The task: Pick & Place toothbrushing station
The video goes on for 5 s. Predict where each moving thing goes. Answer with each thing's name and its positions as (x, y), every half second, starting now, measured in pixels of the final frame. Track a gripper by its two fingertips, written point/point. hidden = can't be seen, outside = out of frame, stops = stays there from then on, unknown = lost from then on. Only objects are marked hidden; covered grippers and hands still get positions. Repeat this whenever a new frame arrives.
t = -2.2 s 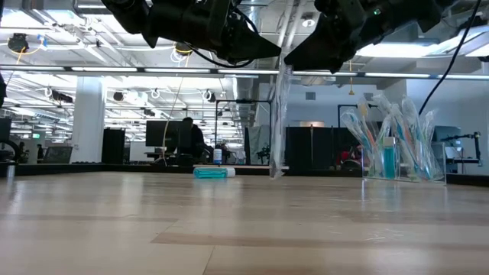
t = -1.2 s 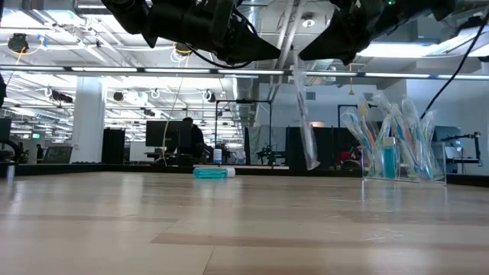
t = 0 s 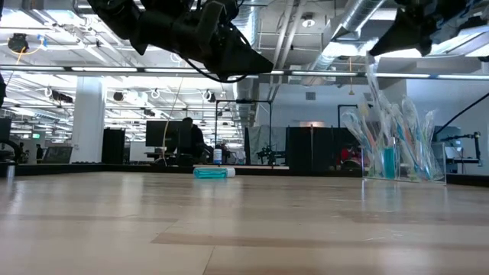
toothbrush in clear wrapper: (380, 109) (402, 106) (411, 114) (412, 118) (411, 122) (412, 128) (413, 132) stops
robot's left gripper: (272, 68)/(272, 67) (272, 68)/(272, 67) (272, 69)/(272, 68) (272, 68)/(272, 68) (272, 68)/(272, 67) (272, 67)/(273, 66) (272, 67)/(273, 66) (272, 67)/(273, 66) (259, 92)/(260, 92) (234, 122)/(235, 123) (223, 132)/(229, 133)
robot's right gripper: (371, 54)/(371, 54) (391, 53)/(391, 53) (405, 62)/(405, 62) (404, 65)/(404, 65) (399, 73)/(399, 73) (399, 91)/(399, 91) (402, 99)/(402, 99) (402, 98)/(406, 100) (390, 76)/(393, 79) (376, 51)/(377, 56) (361, 53)/(361, 57)

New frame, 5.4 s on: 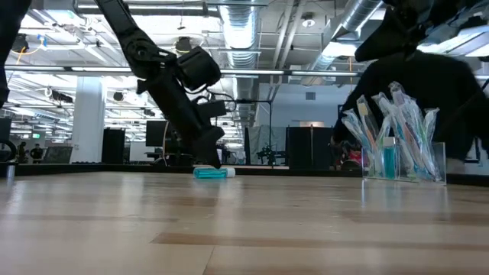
small blue mouthwash bottle: (213, 173) (212, 173) (211, 172) (215, 169) (234, 153) (254, 122) (274, 90) (287, 69) (288, 63) (288, 59) (288, 58)
robot's left gripper: (213, 160)/(219, 164) (210, 165)/(215, 170) (207, 168)/(211, 173) (207, 173)/(208, 175) (235, 156)/(236, 156) (273, 111)/(274, 108) (286, 81)/(287, 78) (288, 75)/(288, 71) (289, 69)/(289, 65) (290, 66)/(289, 62) (290, 64)/(290, 60)
robot's right gripper: (356, 56)/(356, 60) (356, 56)/(356, 60) (356, 56)/(356, 60) (356, 56)/(356, 60) (359, 54)/(358, 58) (346, 46)/(343, 52) (338, 43)/(334, 49) (334, 32)/(328, 40) (320, 38)/(312, 49) (315, 36)/(308, 47) (303, 35)/(297, 44)

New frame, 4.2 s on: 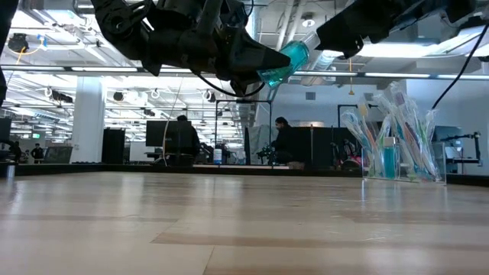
small blue mouthwash bottle: (289, 60) (288, 58) (288, 59) (288, 59) (301, 63) (317, 69) (333, 77) (347, 91) (360, 105) (367, 114) (378, 117)
robot's right gripper: (318, 35)/(311, 47) (307, 34)/(300, 46) (303, 39)/(299, 45) (303, 41)/(300, 46) (312, 33)/(308, 38) (322, 42)/(319, 47) (344, 61)/(344, 64) (353, 85)/(354, 87) (357, 90)/(359, 91) (361, 102)/(364, 103) (375, 106)/(378, 107)

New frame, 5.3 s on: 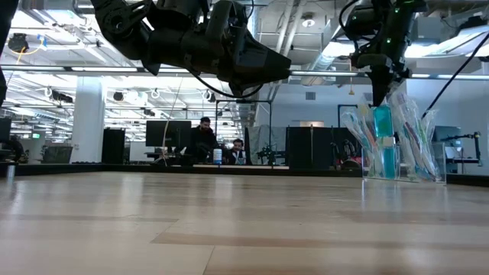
toothbrush in clear wrapper: (414, 132) (416, 132) (419, 131) (423, 131) (423, 131) (424, 131) (424, 131) (424, 131) (423, 131) (420, 131) (418, 131)
small blue mouthwash bottle: (382, 118) (388, 121) (394, 126) (397, 134) (397, 138) (399, 141) (400, 149) (401, 157) stops
robot's right gripper: (377, 107)/(380, 107) (385, 102)/(389, 103) (386, 112)/(390, 113) (391, 125)/(394, 125) (390, 126)/(393, 127) (391, 126)/(395, 127) (391, 126)/(395, 127) (390, 126)/(395, 127) (387, 126)/(392, 127) (373, 120)/(377, 123) (347, 95)/(349, 99)

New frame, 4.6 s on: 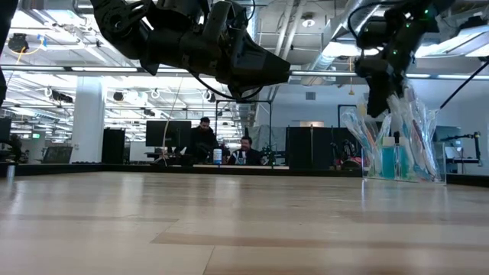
robot's left gripper: (289, 77)/(289, 69) (289, 77)/(289, 69) (289, 77)/(289, 69) (271, 60)/(272, 52) (219, 59)/(219, 52) (174, 46)/(172, 37) (149, 46)/(145, 36) (142, 66)/(139, 60) (140, 60)/(136, 53) (129, 28)/(123, 20) (134, 69)/(129, 63)
robot's right gripper: (369, 115)/(373, 118) (337, 87)/(339, 92) (309, 51)/(307, 58) (308, 49)/(303, 57) (321, 46)/(316, 54) (349, 44)/(344, 51) (382, 45)/(377, 50) (391, 54)/(386, 58) (385, 66)/(381, 70) stops

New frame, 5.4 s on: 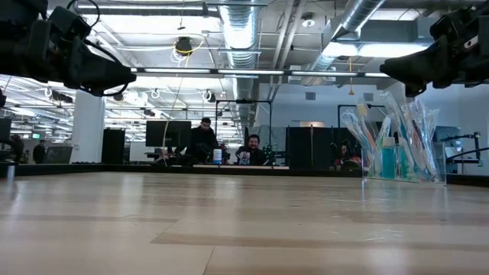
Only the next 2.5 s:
robot's left gripper: (136, 78)/(131, 73) (136, 80)/(132, 75) (137, 80)/(132, 75) (136, 78)/(132, 73) (133, 59)/(128, 52) (130, 46)/(125, 38)

